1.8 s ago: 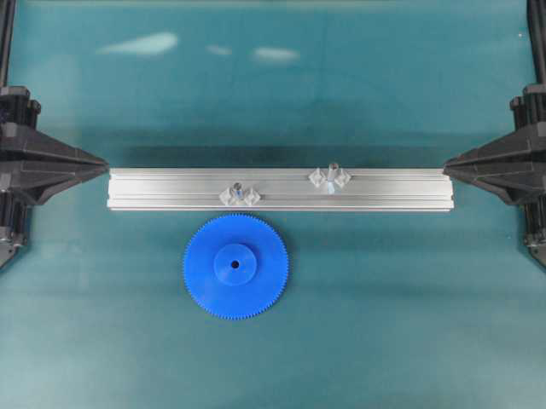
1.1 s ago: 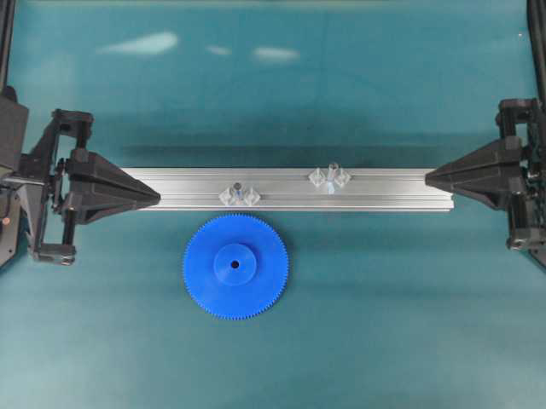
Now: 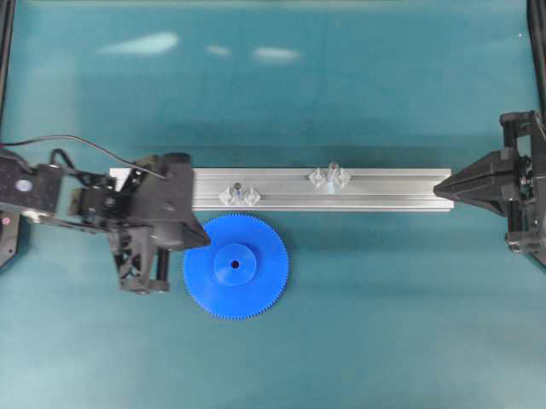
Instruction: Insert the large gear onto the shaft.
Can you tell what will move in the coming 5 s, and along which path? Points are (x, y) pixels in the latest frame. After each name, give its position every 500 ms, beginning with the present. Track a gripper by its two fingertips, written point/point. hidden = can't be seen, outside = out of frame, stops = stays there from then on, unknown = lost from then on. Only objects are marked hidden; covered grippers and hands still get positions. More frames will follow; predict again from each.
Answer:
left gripper: (210, 239)/(210, 244) (224, 244)/(221, 262) (232, 242)/(226, 276) (237, 240)/(230, 285) (237, 241)/(230, 286) (238, 241)/(231, 287) (238, 241)/(231, 288) (238, 243)/(232, 286) stops
right gripper: (433, 188)/(433, 193) (434, 189)/(434, 193) (439, 190)/(439, 194) (441, 190)/(441, 195) stops

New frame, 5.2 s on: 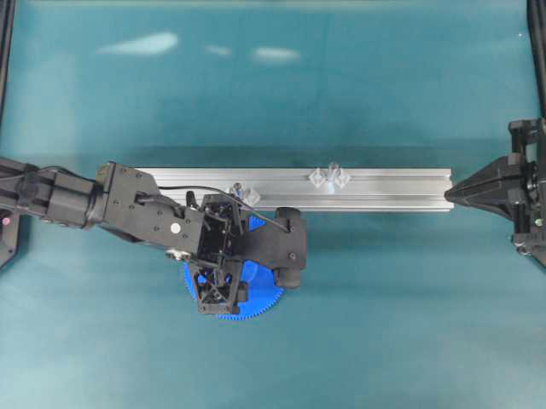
large blue gear: (235, 268) (240, 266) (245, 265) (263, 244) (287, 213) (308, 198) (320, 180) (327, 173) (332, 169) (333, 166) (335, 163)
left gripper: (238, 247)/(232, 286) (243, 246)/(237, 285) (249, 244)/(241, 284) (266, 223)/(259, 264) (289, 191)/(285, 233) (309, 176)/(307, 218) (320, 158)/(321, 200) (326, 151)/(328, 193) (331, 148)/(334, 189) (332, 145)/(335, 186) (333, 142)/(336, 183)

